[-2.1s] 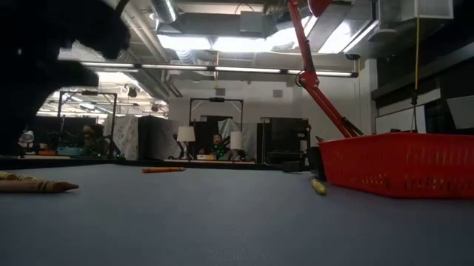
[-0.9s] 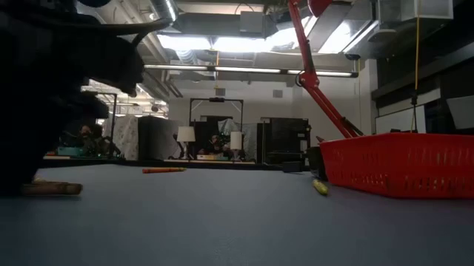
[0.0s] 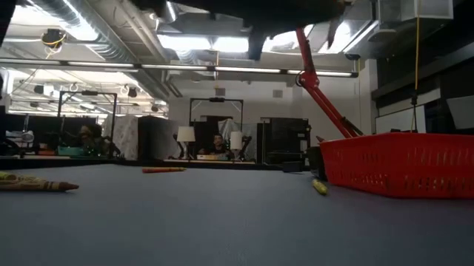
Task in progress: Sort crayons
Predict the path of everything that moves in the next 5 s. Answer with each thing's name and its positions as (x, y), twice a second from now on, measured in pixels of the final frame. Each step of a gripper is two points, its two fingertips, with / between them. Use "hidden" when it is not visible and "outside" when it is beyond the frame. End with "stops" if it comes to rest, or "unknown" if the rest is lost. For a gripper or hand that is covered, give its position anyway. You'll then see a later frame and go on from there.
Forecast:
brown crayon: (335, 22) (347, 72) hidden hidden hidden hidden hidden hidden hidden hidden hidden
brown crayon: (38, 186) (38, 186) (38, 186) (38, 186) (38, 186) (37, 186) (38, 182) (76, 142) (205, 57) (261, 25) hidden
robot's left gripper: (340, 11)/(340, 11) (347, 41)/(350, 36) (350, 31)/(356, 20) (170, 89)/(164, 78) outside outside outside (3, 163)/(3, 163) (183, 75)/(183, 74) (270, 27)/(270, 27) outside
robot's right gripper: outside outside outside outside outside outside (472, 35)/(463, 47) (465, 14)/(450, 34) (390, 9)/(377, 32) outside/(360, 7) outside

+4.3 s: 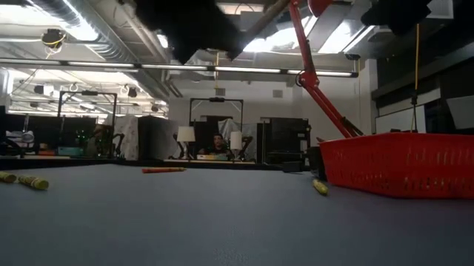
robot's left gripper: (242, 50)/(242, 50) outside outside outside (296, 9)/(301, 0) (273, 78)/(277, 76) (215, 136)/(219, 136) (185, 150)/(190, 150) (185, 151)/(190, 150) (179, 171)/(184, 172) (181, 172)/(182, 172)
robot's right gripper: (382, 2)/(366, 23) outside outside outside outside (378, 77)/(375, 79) (381, 76)/(376, 79) stops

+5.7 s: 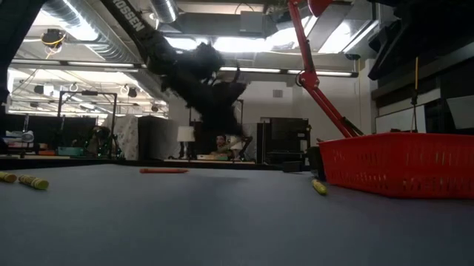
orange crayon: (164, 171) (166, 171) (168, 173) (170, 174) (171, 174) (172, 174) (170, 174) (168, 174) (198, 146) (270, 74) (315, 26)
yellow crayon: (226, 147) (278, 103) (307, 113) (336, 123) hidden hidden hidden hidden hidden hidden hidden
robot's left gripper: (243, 141)/(243, 141) (286, 93)/(286, 93) (314, 89)/(315, 89) (340, 104)/(342, 102) (342, 104)/(347, 99) (280, 119)/(284, 116) (189, 153)/(190, 152) (158, 179)/(157, 180) (176, 178)/(176, 178) (277, 100)/(277, 100) (320, 24)/(320, 24)
robot's right gripper: (382, 74)/(374, 80) (381, 73)/(373, 79) (372, 61)/(365, 69) (373, 61)/(365, 70) (373, 61)/(365, 69) (373, 61)/(365, 69) (373, 62)/(365, 70) (373, 61)/(365, 70) (349, 21)/(343, 35) outside/(332, 13) outside/(336, 9)

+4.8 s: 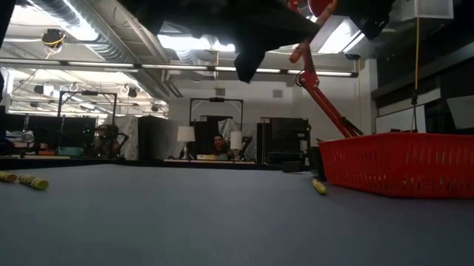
orange crayon: (313, 31) (317, 21) (320, 16) (320, 15) hidden hidden hidden hidden hidden hidden hidden
yellow-green crayon: (33, 182) (33, 182) (33, 182) (33, 182) (33, 182) (33, 182) (33, 182) (33, 182) (39, 181) (45, 181) (134, 157)
robot's left gripper: (314, 34)/(314, 34) (326, 5)/(326, 5) (327, 5)/(327, 4) (327, 5)/(327, 4) (326, 4)/outside (309, 26)/(308, 6) (211, 85)/(204, 69) (60, 141)/(43, 137) (43, 172)/(22, 172) (42, 190)/(25, 191) (105, 185)/(104, 186)
robot's right gripper: outside/(333, 12) outside/(336, 8) outside outside outside outside outside outside outside outside (418, 20)/(402, 40)

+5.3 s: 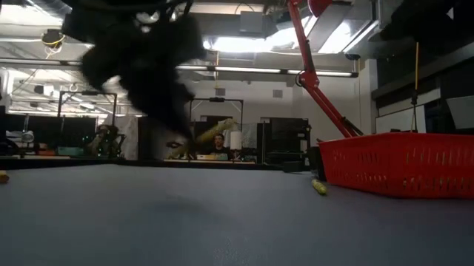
yellow-green crayon: (201, 139) (269, 42) (276, 18) (275, 18) (275, 18) (305, 36) (355, 68) (405, 99) hidden hidden hidden
robot's left gripper: (194, 148)/(194, 148) (282, 21)/(282, 20) (282, 3)/(283, 2) (282, 3)/(282, 2) (282, 4)/(283, 2) (282, 6)/outside (276, 32)/(278, 22) (273, 43)/(274, 34) (252, 57)/(253, 48) (111, 80)/(114, 66) outside
robot's right gripper: (398, 21)/(387, 38) (335, 7)/(331, 20) outside outside outside outside (306, 12)/(306, 13) (398, 88)/(398, 88) (423, 102)/(422, 102) (424, 100)/(419, 102) (422, 99)/(418, 101)

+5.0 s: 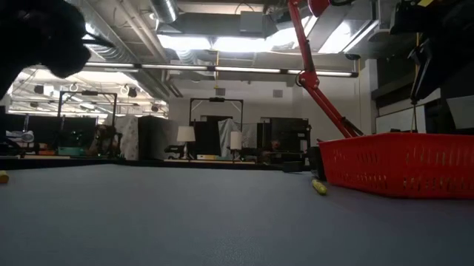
yellow crayon: (3, 177) (3, 177) (4, 179) (4, 179) hidden (236, 54) (285, 64) (318, 94) (321, 125) hidden hidden
robot's left gripper: outside outside outside outside outside (240, 52)/(241, 51) (287, 55)/(288, 55) (324, 92)/(324, 91) (328, 99)/(333, 94) (319, 86)/(323, 83) (256, 31)/(258, 26)
robot's right gripper: (422, 99)/(418, 101) (417, 96)/(413, 99) (417, 96)/(413, 99) (417, 96)/(413, 98) (382, 63)/(380, 71) (372, 48)/(370, 59) (367, 41)/(365, 52) (367, 41)/(365, 52) (367, 41)/(365, 52) (343, 4)/(338, 19) (331, 23)/(320, 35)

